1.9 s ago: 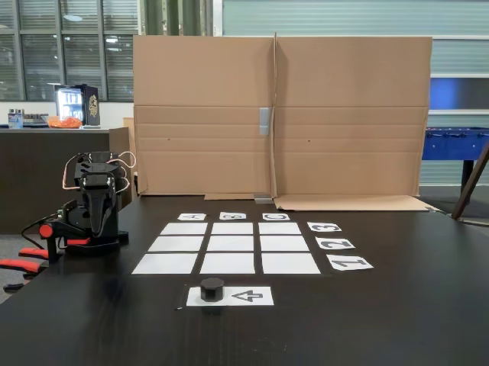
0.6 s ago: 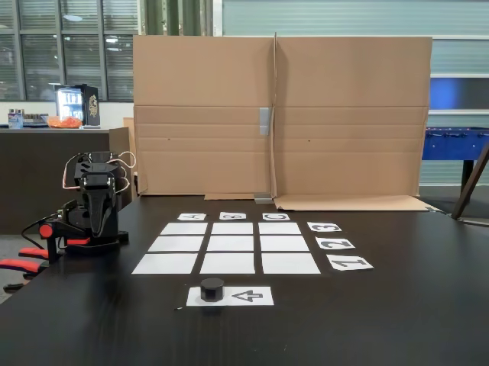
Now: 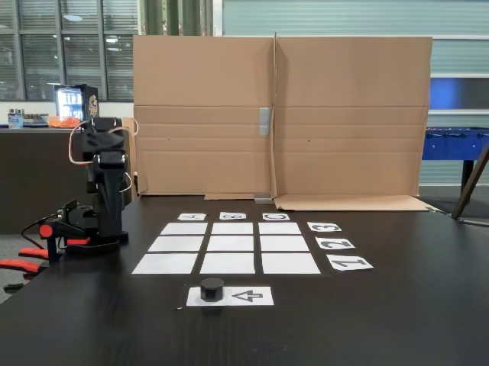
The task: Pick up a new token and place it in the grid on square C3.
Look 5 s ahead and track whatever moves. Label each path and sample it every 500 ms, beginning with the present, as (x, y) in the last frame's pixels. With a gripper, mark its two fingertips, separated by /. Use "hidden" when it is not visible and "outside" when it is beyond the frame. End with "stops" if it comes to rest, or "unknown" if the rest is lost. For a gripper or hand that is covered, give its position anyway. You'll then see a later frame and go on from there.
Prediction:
gripper: (113, 220)/(113, 220) (125, 193)/(130, 185) (133, 190)/(138, 181) (152, 206)/(163, 193) (178, 226)/(193, 223) (188, 243)/(204, 243) (197, 255)/(218, 261) (202, 267)/(223, 276) (204, 276)/(224, 288) (204, 281)/(223, 294) (203, 286)/(210, 291)

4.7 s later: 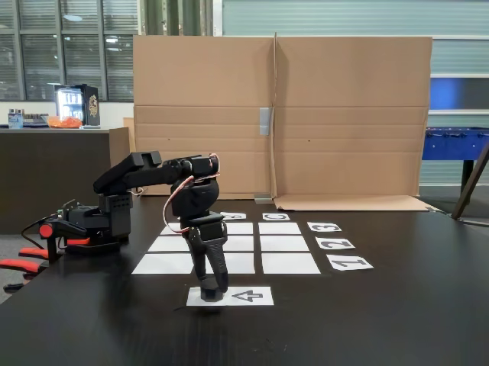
black cylindrical token: (212, 290) (214, 277) (216, 265) (230, 243) (251, 214) (255, 196) (249, 190) (253, 193) (262, 206) (270, 213) (272, 217)
gripper: (203, 283)/(222, 296) (203, 286)/(210, 291) (204, 277)/(211, 280) (222, 248)/(233, 248) (245, 217)/(257, 216) (248, 200)/(260, 198) (243, 191)/(255, 188) (248, 196)/(260, 193) (257, 209)/(269, 207) (264, 214)/(276, 211) (268, 219)/(279, 216)

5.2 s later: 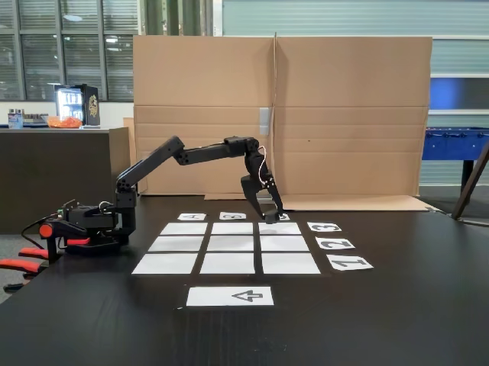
gripper: (267, 219)/(278, 216) (266, 219)/(281, 214) (265, 216)/(292, 208) (265, 185)/(294, 169) (246, 155)/(270, 125) (177, 139)/(185, 113) (119, 140)/(119, 140) (104, 170)/(104, 170) (90, 201)/(90, 201) (86, 210)/(86, 210) (83, 221)/(83, 220)

